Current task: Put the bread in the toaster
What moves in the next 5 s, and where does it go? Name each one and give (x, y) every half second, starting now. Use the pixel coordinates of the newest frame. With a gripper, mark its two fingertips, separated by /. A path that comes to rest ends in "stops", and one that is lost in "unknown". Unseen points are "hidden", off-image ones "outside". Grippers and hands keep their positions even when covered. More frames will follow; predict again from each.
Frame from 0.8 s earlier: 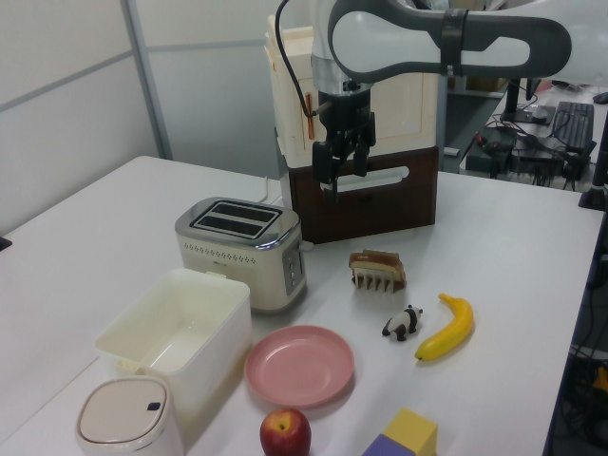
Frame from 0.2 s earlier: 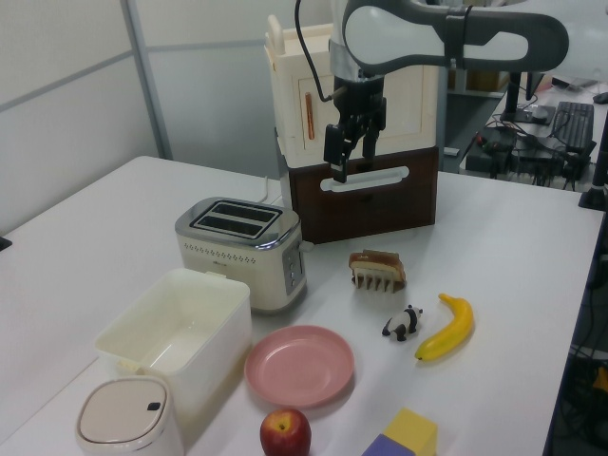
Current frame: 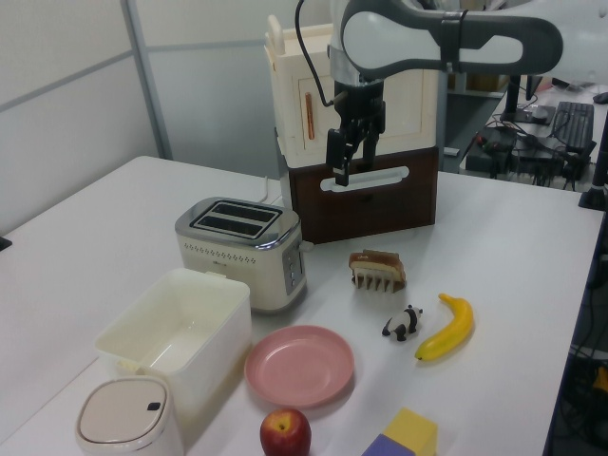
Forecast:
slice of bread: (377, 270) (377, 270) (377, 270) (377, 270) (377, 270) (377, 270) (377, 270) (377, 268) (376, 261) (370, 250) (346, 222)
gripper: (368, 161)/(343, 183) (379, 173)/(353, 195) (375, 210)/(354, 237) (365, 225)/(348, 254) (370, 235)/(354, 265) (381, 240)/(365, 269) (383, 252)/(372, 272) (378, 260)/(376, 265) (380, 254)/(378, 258) (378, 237)/(376, 241) (358, 213)/(356, 217)

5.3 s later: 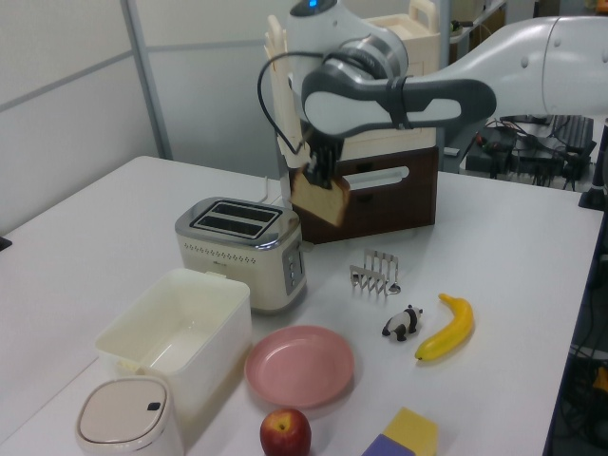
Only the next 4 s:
slice of bread: (320, 197) (279, 177) (239, 181) (232, 192) (234, 212) (231, 223) (224, 231) stops
gripper: (331, 185)/(328, 189) (281, 151)/(278, 155) (253, 174)/(251, 178) (249, 184)/(246, 188) (251, 208)/(248, 212) (255, 201)/(248, 215) (265, 174)/(245, 204) (331, 131)/(304, 157) (372, 134)/(345, 158)

